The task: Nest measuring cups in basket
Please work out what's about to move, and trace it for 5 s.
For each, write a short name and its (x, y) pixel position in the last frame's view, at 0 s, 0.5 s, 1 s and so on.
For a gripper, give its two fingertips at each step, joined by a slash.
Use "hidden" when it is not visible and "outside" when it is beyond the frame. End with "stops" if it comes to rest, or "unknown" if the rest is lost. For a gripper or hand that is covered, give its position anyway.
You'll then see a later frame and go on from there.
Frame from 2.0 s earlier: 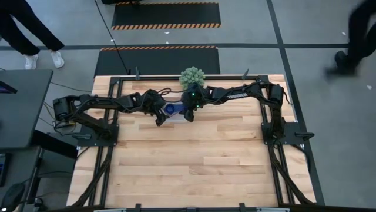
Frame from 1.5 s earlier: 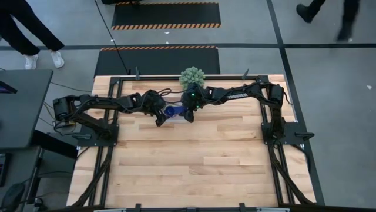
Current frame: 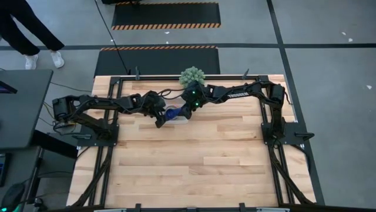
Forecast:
robot's left gripper: (163, 113)/(168, 122) (161, 111)/(166, 120) (159, 109)/(163, 117) (160, 105)/(164, 113) (161, 103)/(165, 110) (156, 103)/(159, 108) (151, 103)/(153, 107) (145, 101)/(146, 104) (139, 100)/(140, 103) (132, 101)/(133, 103) (130, 102)/(131, 104)
robot's right gripper: (178, 116)/(182, 111) (179, 112)/(183, 108) (180, 108)/(183, 104) (179, 106)/(182, 101) (178, 104)/(181, 99) (181, 104)/(183, 100) (190, 105)/(192, 100) (203, 103)/(205, 97) (216, 100)/(218, 95) (230, 101)/(231, 97) (238, 100)/(239, 95)

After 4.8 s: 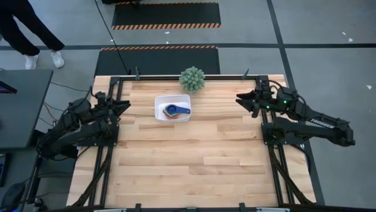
robot's left gripper: (130, 102)/(131, 104) (130, 102)/(131, 104) (130, 102)/(131, 105) (130, 103)/(131, 105) (136, 105)/(137, 107) (143, 110)/(144, 112) (143, 108)/(144, 110) (143, 108)/(145, 112) (142, 104)/(144, 109) stops
robot's right gripper: (235, 100)/(236, 95) (242, 99)/(243, 95) (242, 100)/(242, 97) (239, 103)/(239, 100) (236, 105)/(236, 103) (235, 106)/(235, 104) (235, 105)/(235, 104) (235, 106)/(236, 103) stops

